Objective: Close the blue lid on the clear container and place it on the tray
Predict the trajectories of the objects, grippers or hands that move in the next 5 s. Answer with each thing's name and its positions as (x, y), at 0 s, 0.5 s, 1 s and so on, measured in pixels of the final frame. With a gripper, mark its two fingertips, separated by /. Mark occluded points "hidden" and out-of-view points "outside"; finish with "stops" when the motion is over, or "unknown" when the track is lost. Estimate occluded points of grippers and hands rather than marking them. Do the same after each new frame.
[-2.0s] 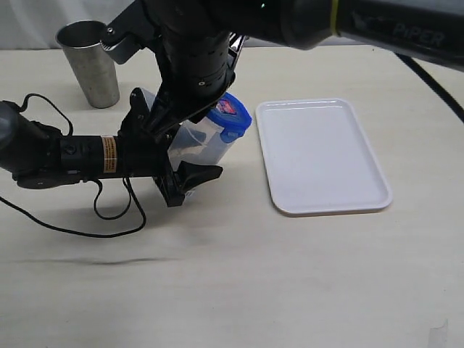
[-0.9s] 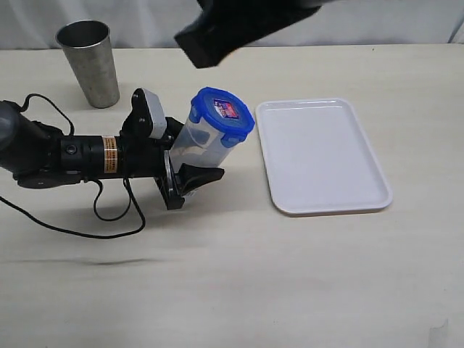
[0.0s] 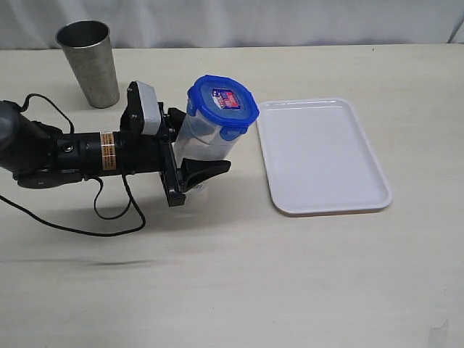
clear container with blue lid: (210, 137) (210, 137) (211, 138) (211, 138) (211, 138) (211, 138) (211, 139) (211, 139) (210, 136) (224, 123) (264, 105)
left gripper: (231, 165)/(219, 130) (231, 165)/(219, 130) (231, 167)/(219, 132) (231, 167)/(220, 133) (231, 167)/(220, 133) (231, 167)/(220, 133) (231, 168)/(220, 133) (231, 168)/(220, 133) (231, 164)/(219, 130) (241, 150)/(231, 115) (268, 131)/(265, 91)

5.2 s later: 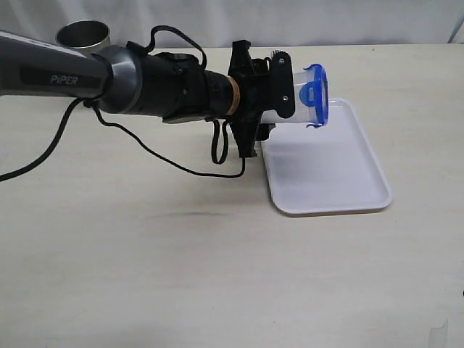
clear container with blue lid: (279, 97) (274, 105) (266, 95) (266, 81) (289, 93) (313, 99) (338, 105) (341, 115) (337, 123) (330, 124) (324, 126)
left gripper: (278, 123)/(278, 82) (265, 127)/(281, 79) (257, 117)/(284, 70) (261, 104)/(290, 62) (284, 116)/(304, 72) (323, 122)/(323, 86) (362, 127)/(341, 99) (366, 137)/(343, 111) (359, 146)/(338, 118) (348, 151)/(331, 121) (337, 156)/(324, 123)

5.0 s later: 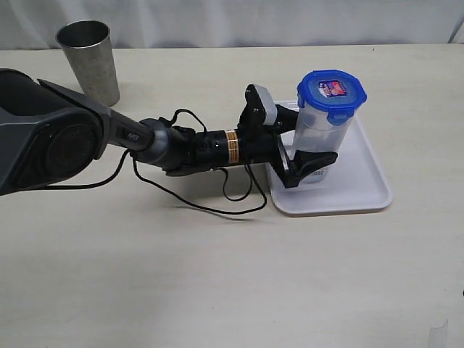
left gripper: (337, 156)/(324, 123) (314, 148)/(303, 124) (291, 140)/(281, 124) (256, 124)/(250, 117) outside outside outside outside outside outside outside

